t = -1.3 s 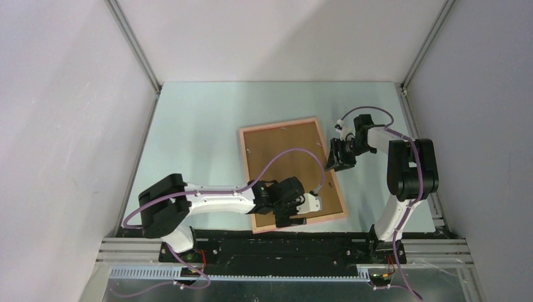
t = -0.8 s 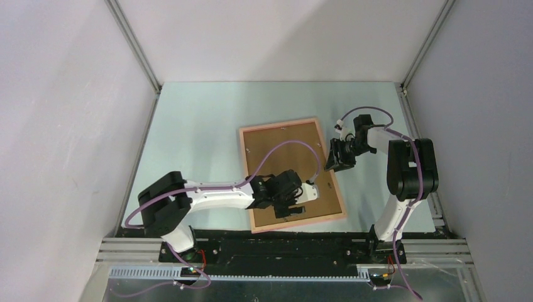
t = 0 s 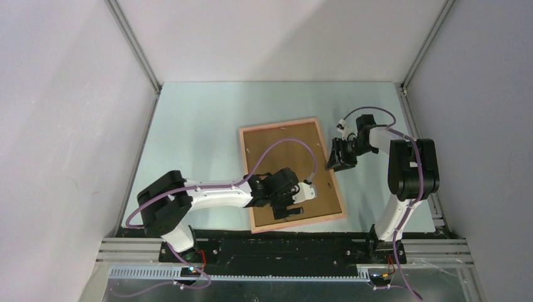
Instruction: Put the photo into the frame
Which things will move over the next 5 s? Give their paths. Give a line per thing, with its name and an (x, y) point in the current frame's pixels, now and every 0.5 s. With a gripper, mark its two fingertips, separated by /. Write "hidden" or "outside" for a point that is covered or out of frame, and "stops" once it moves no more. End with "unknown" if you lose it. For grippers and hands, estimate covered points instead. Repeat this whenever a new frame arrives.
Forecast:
robot's left gripper: (283, 189)/(287, 212) (284, 190)/(288, 212) (281, 185)/(287, 208) (256, 157)/(270, 176) (230, 160)/(248, 172) (235, 162)/(251, 170) (240, 165)/(250, 169) stops
robot's right gripper: (326, 169)/(333, 170) (326, 168)/(334, 170) (326, 168)/(334, 170) (326, 159)/(337, 160) (322, 148)/(333, 147) (320, 149)/(330, 149) (320, 146)/(329, 146) (319, 146)/(327, 145) (321, 145)/(325, 145) (320, 144)/(326, 144) (321, 142)/(328, 142)

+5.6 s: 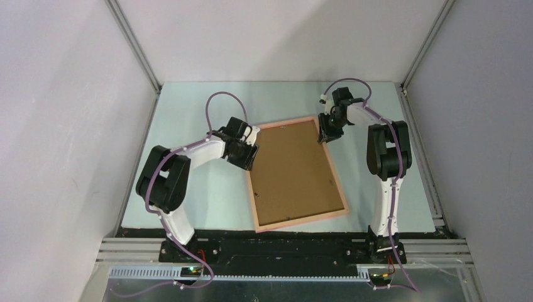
robot's right gripper: (320, 142)/(325, 142) (321, 142)/(325, 142) (320, 142)/(329, 141) (328, 155)/(340, 153) (327, 181)/(340, 177) (331, 182)/(340, 179) (333, 181)/(339, 179) (335, 181)/(339, 180) (332, 178)/(343, 175) (328, 160)/(338, 159) (327, 157)/(332, 157)

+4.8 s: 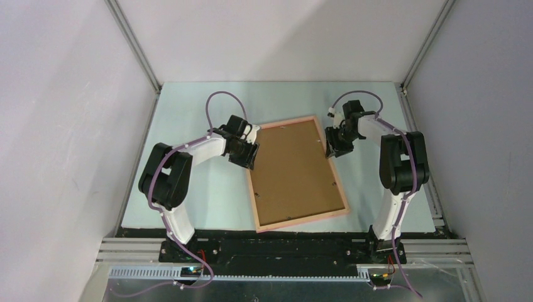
robot's left gripper: (244, 165)/(253, 169) (243, 164)/(255, 169) (245, 148)/(261, 154) (249, 144)/(264, 148) (251, 142)/(263, 144) (252, 142)/(261, 143) (254, 142)/(260, 143) (254, 143)/(259, 144) stops
robot's right gripper: (327, 157)/(335, 156) (328, 157)/(331, 157) (336, 158)/(338, 159) stops

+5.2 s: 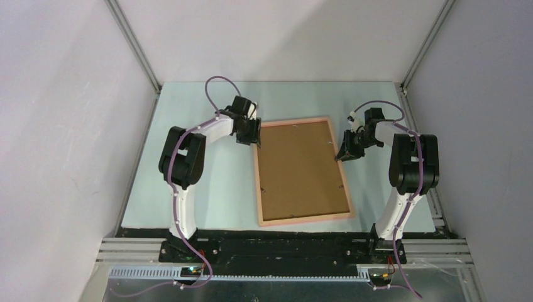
robot's left gripper: (250, 144)/(259, 144) (251, 143)/(258, 143) (253, 143)/(258, 143) (254, 143)/(259, 144) (254, 145)/(258, 146) (254, 148)/(258, 149) (255, 149)/(258, 151) (255, 148)/(258, 151) (255, 151)/(262, 156) (254, 150)/(263, 153) (253, 151)/(266, 154)

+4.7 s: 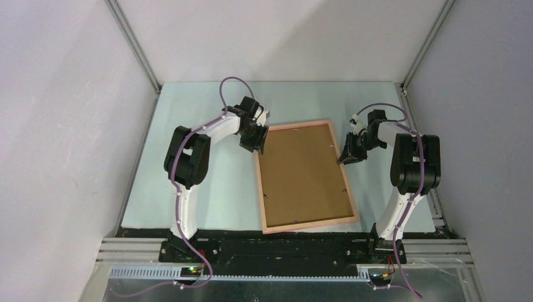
wooden picture frame: (301, 177) (302, 173) (302, 169) stops
robot's left gripper: (254, 151)/(263, 154) (252, 155)/(266, 158) (253, 168)/(266, 172) (258, 172)/(269, 176) (258, 173)/(267, 176) (258, 173)/(267, 176) (259, 173)/(267, 177) (260, 174)/(267, 179) (261, 176)/(268, 181) (256, 176)/(268, 185) (244, 159)/(258, 168)

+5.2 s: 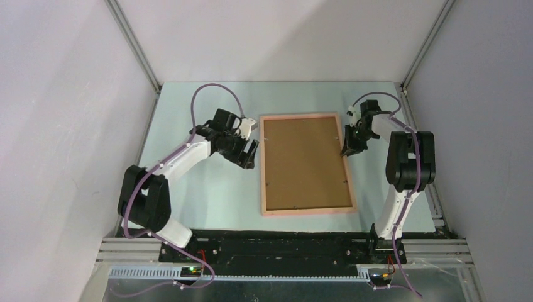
wooden picture frame: (304, 165) (306, 161) (306, 161) (306, 161) (306, 161) (306, 161) (307, 161) (307, 161) (309, 165) (307, 171) (297, 175)
robot's left gripper: (238, 158)/(253, 166) (243, 164)/(258, 175) (257, 171)/(271, 183) (261, 175)/(274, 185) (263, 176)/(273, 183) (263, 176)/(272, 183) (261, 170)/(277, 182) (255, 153)/(271, 167) (240, 148)/(258, 158) (237, 144)/(255, 154) (234, 141)/(252, 150)
robot's right gripper: (344, 155)/(345, 155) (344, 150)/(345, 150) (343, 150)/(345, 150) (344, 150)/(345, 150) (344, 150)/(346, 150) (344, 150)/(345, 150) (344, 150)/(346, 150) (346, 148)/(348, 148) (343, 146)/(344, 146) (332, 141)/(333, 140) (311, 143)/(311, 142)

